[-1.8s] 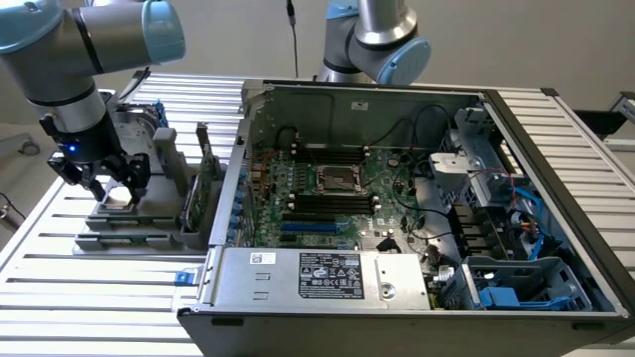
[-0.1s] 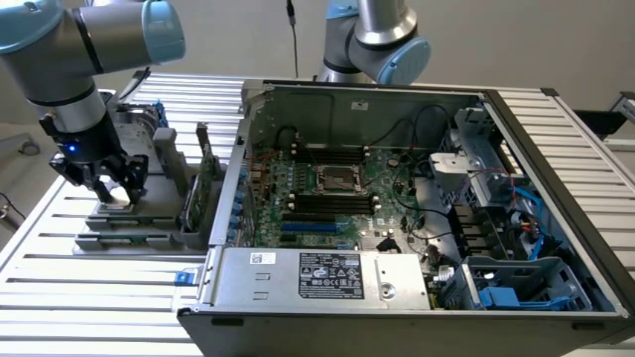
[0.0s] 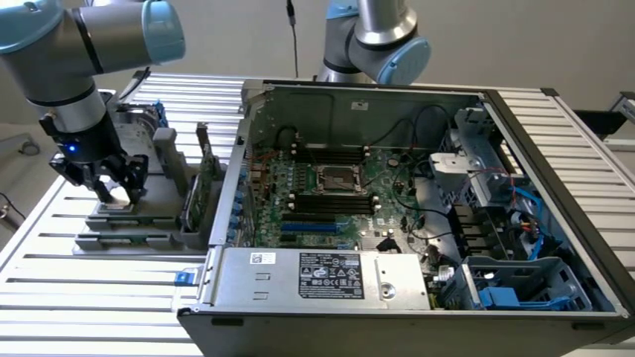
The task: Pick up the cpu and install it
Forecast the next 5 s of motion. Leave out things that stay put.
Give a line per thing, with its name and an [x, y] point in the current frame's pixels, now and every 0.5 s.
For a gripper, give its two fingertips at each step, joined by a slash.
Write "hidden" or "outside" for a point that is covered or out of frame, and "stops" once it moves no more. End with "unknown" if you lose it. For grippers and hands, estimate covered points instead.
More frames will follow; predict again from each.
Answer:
square silver CPU: [118, 200] [118, 200] [116, 197] [113, 193] [109, 184] [104, 175] [101, 166] [103, 156] [111, 145] [120, 133] [130, 121]
gripper: [134, 200]/[108, 200] [134, 200]/[108, 200] [133, 199]/[107, 199] [131, 195]/[104, 194] [127, 187]/[99, 187] [122, 179]/[94, 178] [121, 169]/[92, 168] [123, 159]/[93, 158] [129, 149]/[98, 147] [139, 137]/[107, 136] [149, 125]/[116, 123]

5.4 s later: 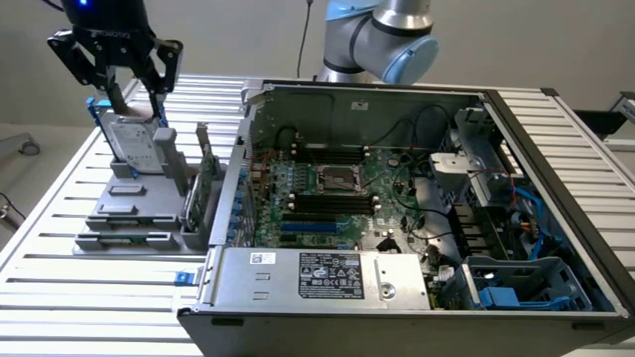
square silver CPU: [138, 112] [151, 106] [165, 101] [178, 95] [193, 94] [209, 93] [226, 92] [242, 92] [260, 93] [277, 94] [295, 97]
gripper: [157, 116]/[123, 113] [169, 106]/[134, 103] [183, 102]/[148, 98] [197, 99]/[162, 95] [212, 98]/[177, 94] [228, 98]/[193, 93] [243, 97]/[208, 92] [260, 98]/[225, 92] [277, 98]/[242, 93] [294, 99]/[260, 93] [311, 102]/[278, 96]

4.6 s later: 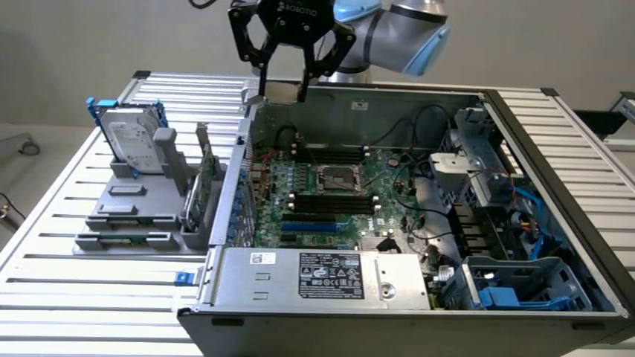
square silver CPU: [281, 94] [299, 98] [316, 102] [330, 106] [345, 110] [354, 113] [352, 113] stops
gripper: [298, 99]/[264, 94] [315, 103]/[282, 98] [331, 108]/[299, 102] [347, 111]/[316, 107] [362, 116]/[332, 111] [368, 116]/[338, 111] [368, 115]/[339, 111] [365, 116]/[336, 112] stops

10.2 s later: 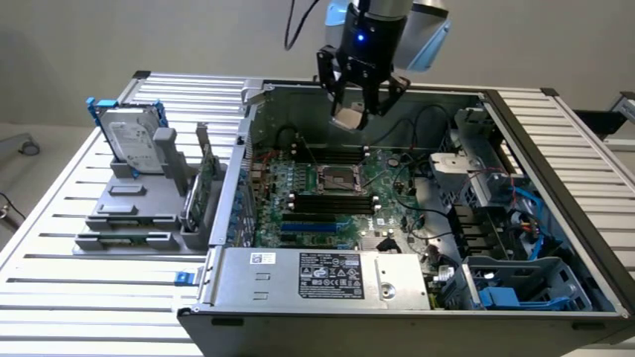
square silver CPU: [347, 120] [347, 122] [347, 124] [346, 126] [346, 128] [346, 130] [346, 132] [346, 135] [347, 138] [347, 141] [347, 144]
gripper: [360, 126]/[337, 115] [360, 129]/[338, 116] [360, 131]/[339, 117] [359, 133]/[340, 119] [359, 136]/[342, 120] [358, 138]/[343, 122] [358, 141]/[345, 124] [357, 144]/[346, 126] [357, 146]/[348, 128] [356, 149]/[349, 131] [356, 152]/[351, 133]

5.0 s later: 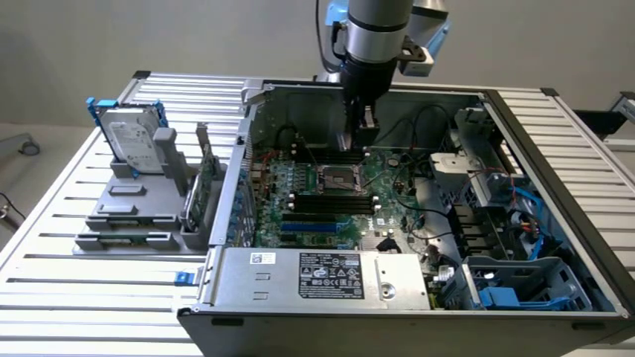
square silver CPU: [347, 144] [345, 147] [342, 149] [340, 152] [337, 155] [337, 159] [337, 164] [337, 165] [337, 167] stops
gripper: [356, 152]/[351, 133] [355, 153]/[352, 135] [349, 155]/[346, 137] [342, 158]/[340, 139] [339, 163]/[337, 144] [339, 167]/[337, 149] [338, 170]/[337, 151] [338, 173]/[337, 154] [338, 175]/[337, 156] stops

